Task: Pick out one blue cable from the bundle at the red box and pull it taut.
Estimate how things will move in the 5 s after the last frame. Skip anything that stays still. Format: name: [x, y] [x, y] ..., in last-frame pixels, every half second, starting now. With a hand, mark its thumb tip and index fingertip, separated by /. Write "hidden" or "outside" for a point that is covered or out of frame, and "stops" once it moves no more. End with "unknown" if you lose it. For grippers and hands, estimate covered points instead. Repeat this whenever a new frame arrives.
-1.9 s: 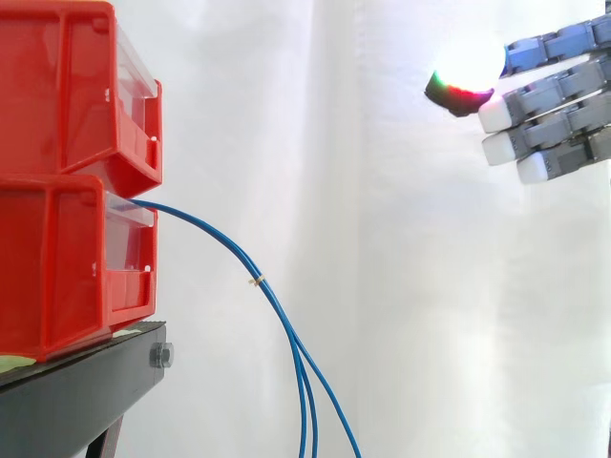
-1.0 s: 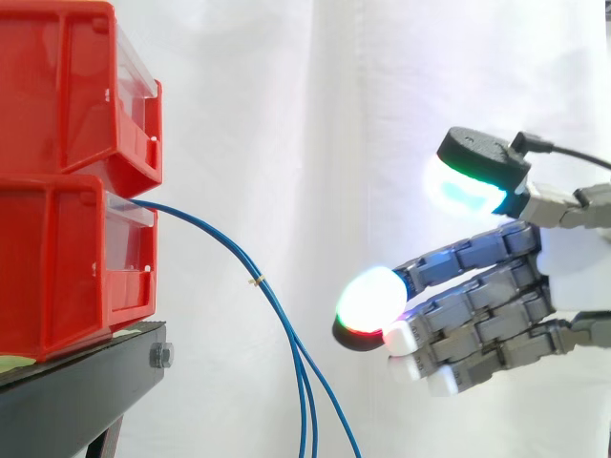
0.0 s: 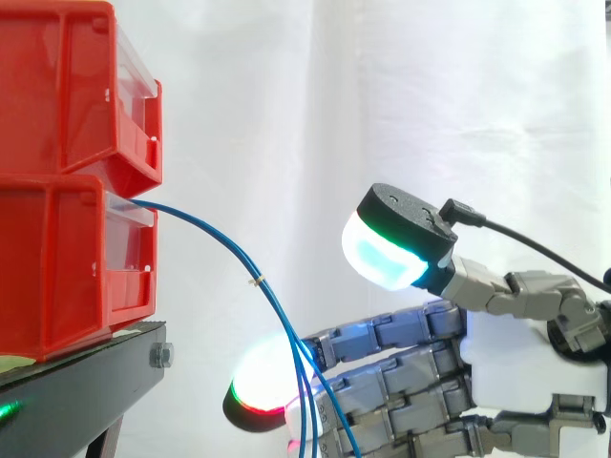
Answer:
blue cable with tie: [262, 284] [262, 284] [262, 284] [269, 281] [285, 274] [293, 271] [301, 266] [312, 258] [314, 258] [308, 263] [309, 261]
second blue cable: [270, 292] [270, 292] [270, 292] [277, 289] [292, 281] [300, 278] [309, 274] [323, 267] [323, 265] [314, 270] [315, 268]
third blue cable: [265, 284] [265, 284] [265, 284] [272, 281] [287, 275] [295, 272] [304, 267] [314, 259] [316, 259] [308, 265] [309, 263]
five-fingered robot hand: [353, 245]/[264, 381] [342, 256]/[247, 385] [334, 248]/[232, 373] [330, 201]/[228, 310] [315, 217]/[243, 296] [306, 235]/[251, 291] [306, 235]/[260, 287] [308, 229]/[268, 275] [312, 223]/[272, 273] [310, 220]/[266, 279] [305, 223]/[267, 275]

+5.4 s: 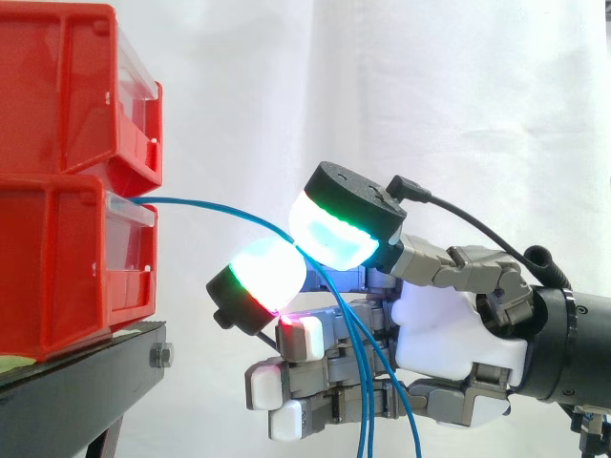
blue cable with tie: [309, 260] [297, 266] [295, 266] [300, 263] [302, 262] [305, 261] stops
second blue cable: [317, 266] [305, 273] [303, 273] [308, 269] [311, 268] [313, 268] stops
third blue cable: [310, 261] [300, 268] [299, 269] [304, 266] [306, 265] [308, 264] stops
five-fingered robot hand: [301, 226]/[268, 272] [293, 240]/[262, 280] [298, 262]/[262, 281] [301, 260]/[266, 276] [296, 244]/[268, 274] [292, 227]/[270, 272] [296, 232]/[268, 269] [292, 219]/[266, 266] [284, 203]/[265, 262] [286, 208]/[266, 262] [296, 229]/[268, 265]

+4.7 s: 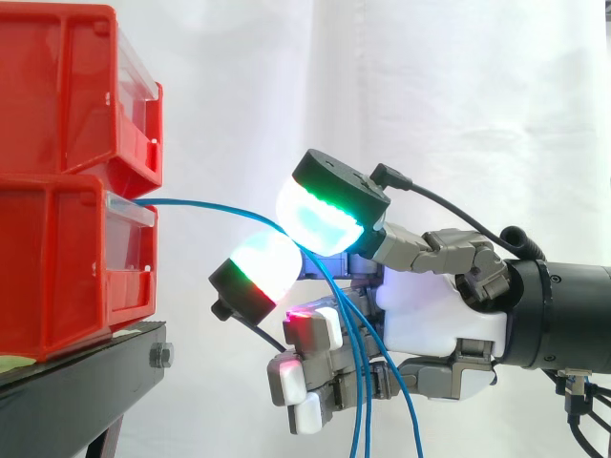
blue cable with tie: [310, 257] [306, 260] [300, 272] [300, 272] [300, 271] [294, 272] [291, 269] [294, 269] [304, 268] [308, 268] [311, 267]
second blue cable: [317, 263] [316, 266] [304, 273] [304, 273] [304, 273] [299, 276] [296, 276] [300, 276] [308, 273] [312, 273] [315, 270]
third blue cable: [311, 260] [309, 263] [298, 272] [298, 272] [299, 272] [294, 273] [291, 271] [295, 271] [304, 270] [308, 270] [311, 268]
five-fingered robot hand: [288, 212]/[267, 263] [301, 240]/[268, 266] [290, 198]/[256, 281] [278, 231]/[257, 281] [281, 227]/[257, 279] [287, 219]/[245, 274] [278, 232]/[245, 273] [288, 246]/[257, 280] [301, 235]/[264, 280] [297, 231]/[274, 284] [299, 235]/[281, 285]

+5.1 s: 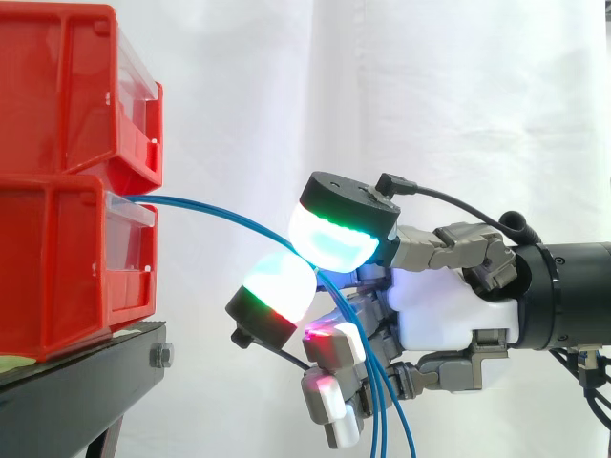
blue cable with tie: [311, 266] [313, 265] [313, 263] [314, 262] [318, 263] [319, 260] [318, 260] [320, 257] stops
second blue cable: [316, 269] [318, 269] [317, 268] [319, 267] [323, 267] [324, 265] [322, 265] [324, 261] stops
third blue cable: [312, 268] [313, 266] [313, 265] [315, 264] [318, 265] [320, 262] [318, 262] [321, 259] stops
five-fingered robot hand: [300, 236]/[283, 284] [313, 252]/[285, 284] [312, 237]/[282, 282] [299, 229]/[281, 280] [299, 229]/[285, 278] [308, 230]/[289, 277] [315, 238]/[285, 277] [302, 220]/[283, 270] [308, 229]/[287, 272] [321, 240]/[287, 276] [310, 229]/[289, 276]

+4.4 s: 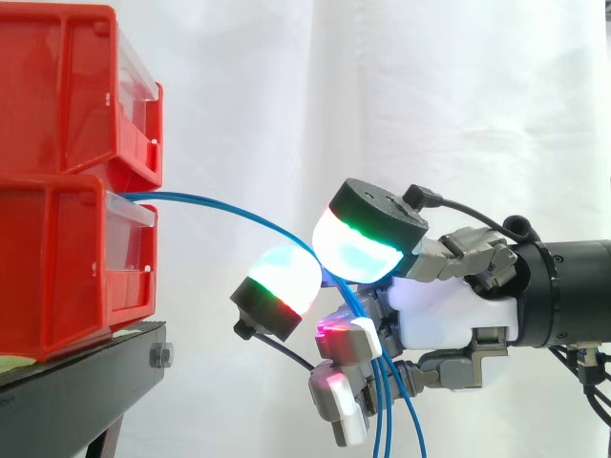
five-fingered robot hand: [324, 242]/[286, 276] [313, 231]/[289, 276] [302, 219]/[291, 276] [304, 218]/[290, 277] [303, 220]/[290, 278] [298, 225]/[291, 280] [305, 236]/[292, 281] [314, 242]/[290, 281] [297, 226]/[285, 281] [292, 216]/[280, 281] [290, 223]/[279, 279]

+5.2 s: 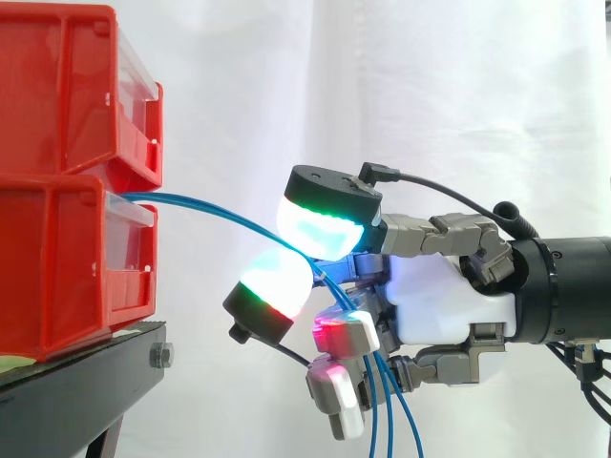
blue cable with tie: [310, 261] [318, 257] [323, 257] [322, 258] [305, 266] [260, 284] [261, 286] stops
third blue cable: [313, 266] [319, 260] [323, 258] [324, 259] [322, 255] [315, 256] [310, 261] [313, 260] [316, 258] [325, 254] [323, 255]
five-fingered robot hand: [288, 229]/[279, 279] [295, 219]/[289, 276] [301, 218]/[294, 275] [308, 224]/[294, 276] [323, 241]/[295, 276] [336, 249]/[287, 277] [304, 202]/[277, 276] [293, 208]/[280, 273] [303, 228]/[283, 270] [323, 248]/[287, 266] [339, 250]/[287, 267]

